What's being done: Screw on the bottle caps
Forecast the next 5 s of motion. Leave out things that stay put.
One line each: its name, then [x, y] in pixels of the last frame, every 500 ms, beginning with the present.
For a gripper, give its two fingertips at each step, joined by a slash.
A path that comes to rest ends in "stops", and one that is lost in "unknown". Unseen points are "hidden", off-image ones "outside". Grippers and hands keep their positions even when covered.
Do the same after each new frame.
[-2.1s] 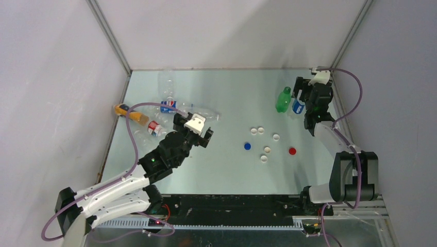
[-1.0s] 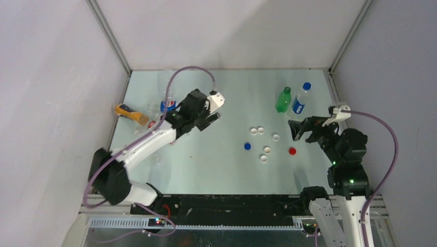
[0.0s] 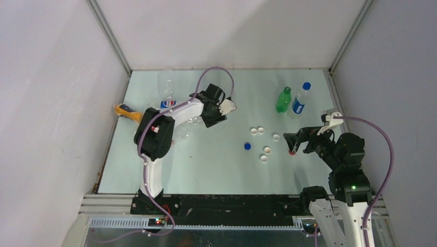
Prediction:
clear unlabeled plastic bottle: [194, 121] [201, 135] [210, 148] stops
white cap with blue top: [264, 158] [264, 158] [264, 158] [264, 158] [262, 158] [256, 141] [248, 138] [247, 138] hidden hidden hidden
robot's left gripper: [207, 115]/[212, 125] [209, 135]/[219, 142] [202, 135]/[218, 143] [201, 128]/[217, 137] [209, 126]/[223, 137] [224, 121]/[233, 140] [244, 129]/[246, 151] [247, 130]/[248, 145] [248, 136]/[249, 142] [242, 130]/[244, 135] [242, 153]/[245, 156]
robot's right gripper: [285, 133]/[305, 127] [269, 144]/[288, 143] [268, 155]/[278, 158] [266, 156]/[271, 158] [266, 158]/[266, 158] [258, 138]/[258, 138] [249, 134]/[249, 134] [247, 135]/[247, 135] [246, 135]/[246, 134] [264, 131]/[277, 133] [278, 141]/[295, 143]

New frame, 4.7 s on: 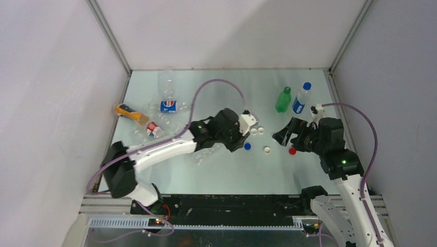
clear unlabeled plastic bottle: [211, 149] [211, 149] [211, 149] [211, 149] [211, 149] [211, 149] [209, 150] [205, 140] [201, 130] [208, 136] [216, 143]
robot's left gripper: [240, 141]/[243, 145] [247, 155]/[250, 159] [245, 153]/[255, 161] [223, 134]/[240, 145] [202, 140]/[216, 151] [207, 147]/[217, 156] [207, 151]/[216, 157] [199, 132]/[209, 139] [197, 129]/[206, 139] [202, 132]/[210, 143] [214, 139]/[218, 152]
robot's right gripper: [274, 135]/[290, 139] [282, 141]/[300, 142] [281, 143]/[299, 144] [274, 147]/[293, 145] [262, 157]/[281, 152] [255, 159]/[274, 152] [250, 157]/[268, 152] [245, 156]/[257, 153] [245, 159]/[254, 156] [247, 157]/[252, 155] [249, 142]/[253, 138]

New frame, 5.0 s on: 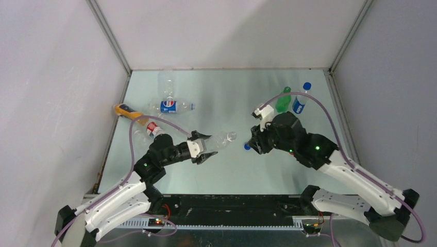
clear unlabeled plastic bottle: [216, 143] [220, 145] [223, 147] [223, 148] [223, 149] [225, 151] [226, 152] [226, 148] [225, 143] [224, 139] [224, 135]
white cap with blue top: hidden hidden [247, 143] [246, 144] [245, 144] [245, 146] [246, 147] [244, 142] [242, 138] [240, 131] [239, 124]
robot's left gripper: [214, 138]/[218, 151] [221, 142]/[223, 155] [222, 143]/[223, 157] [221, 144]/[223, 158] [221, 146]/[222, 160] [222, 148]/[222, 161] [227, 151]/[226, 164] [225, 149]/[225, 162] [224, 140]/[228, 152] [220, 131]/[226, 142] [219, 127]/[225, 138]
robot's right gripper: [249, 143]/[253, 139] [245, 146]/[247, 139] [245, 145]/[247, 138] [246, 145]/[248, 137] [241, 147]/[242, 140] [242, 148]/[243, 141] [242, 152]/[242, 144] [242, 149]/[243, 142] [242, 141]/[245, 136] [238, 127]/[243, 126] [239, 121]/[244, 123]

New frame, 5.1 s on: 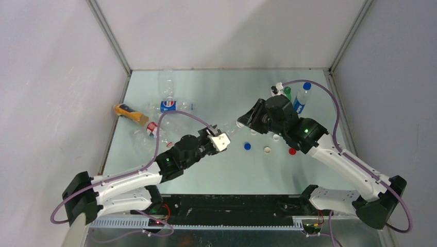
clear unlabeled plastic bottle: [224, 134] [224, 133] [225, 133] [226, 134] [227, 131] [227, 129] [226, 129] [211, 128] [198, 125] [195, 122] [193, 121]
white cap with blue top: [240, 123] [239, 121] [238, 121] [238, 121] [239, 119] [240, 117] hidden hidden hidden [249, 171] [249, 171]
robot's left gripper: [219, 127]/[225, 137] [220, 126]/[227, 136] [224, 128]/[230, 139] [226, 130]/[232, 140] [225, 128]/[232, 138] [225, 122]/[233, 132] [225, 123]/[233, 133] [204, 128]/[213, 136] [192, 123]/[203, 131] [190, 122]/[201, 130] [185, 119]/[196, 127]
robot's right gripper: [239, 120]/[244, 123] [238, 117]/[243, 118] [238, 118]/[242, 117] [237, 119]/[241, 117] [238, 119]/[243, 118] [239, 113]/[245, 114] [242, 116]/[247, 116] [250, 132]/[255, 130] [245, 167]/[249, 163] [244, 172]/[253, 165] [237, 168]/[251, 163]

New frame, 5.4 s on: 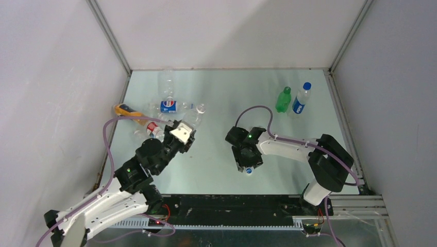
clear unlabeled plastic bottle: [192, 121] [192, 123] [198, 126] [211, 137] [220, 146] [222, 147] [222, 147] [223, 146] [223, 145] [223, 142] [223, 140]
white cap with blue top: [249, 171] [249, 171] [249, 171] hidden hidden hidden [243, 145] [244, 144] [242, 142] [239, 138] [238, 135]
robot's left gripper: [184, 121]/[195, 129] [184, 123]/[195, 131] [191, 125]/[200, 135] [207, 137]/[212, 148] [214, 144]/[215, 157] [217, 143]/[217, 156] [219, 144]/[219, 157] [220, 143]/[220, 156] [220, 141]/[221, 154] [221, 136]/[224, 148] [219, 133]/[224, 144]
robot's right gripper: [242, 170]/[254, 167] [245, 171]/[254, 169] [247, 168]/[252, 167] [250, 150]/[254, 146] [248, 145]/[250, 138] [242, 148]/[243, 141] [241, 147]/[241, 140] [241, 148]/[241, 141] [240, 145]/[240, 139] [238, 139]/[240, 134] [238, 131]/[242, 128]

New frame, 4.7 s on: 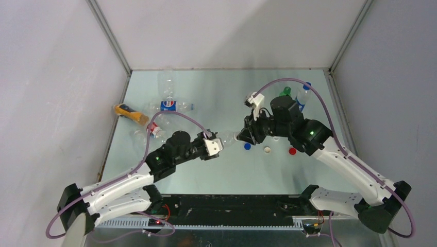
clear unlabeled plastic bottle: [223, 141] [223, 139] [223, 137] [223, 136] [223, 135] [223, 138] [224, 138] [227, 135] [232, 138] [233, 141] [234, 142]
white cap with blue top: [238, 136] [237, 134] [237, 132] [237, 130] [237, 129] [234, 128] hidden [238, 122] [243, 125] [247, 129] [248, 130]
robot's left gripper: [219, 135]/[223, 146] [219, 133]/[224, 144] [218, 131]/[222, 142] [217, 132]/[223, 142] [218, 128]/[225, 137] [219, 126]/[227, 135] [222, 128]/[230, 137] [225, 131]/[232, 140] [231, 137]/[236, 148] [233, 140]/[237, 151] [233, 141]/[237, 152]
robot's right gripper: [238, 137]/[241, 132] [237, 130]/[242, 129] [238, 132]/[242, 132] [236, 131]/[240, 132] [236, 127]/[241, 128] [231, 127]/[239, 130] [229, 129]/[242, 132] [243, 128]/[257, 121] [250, 130]/[255, 110] [250, 134]/[251, 119] [248, 135]/[247, 123]

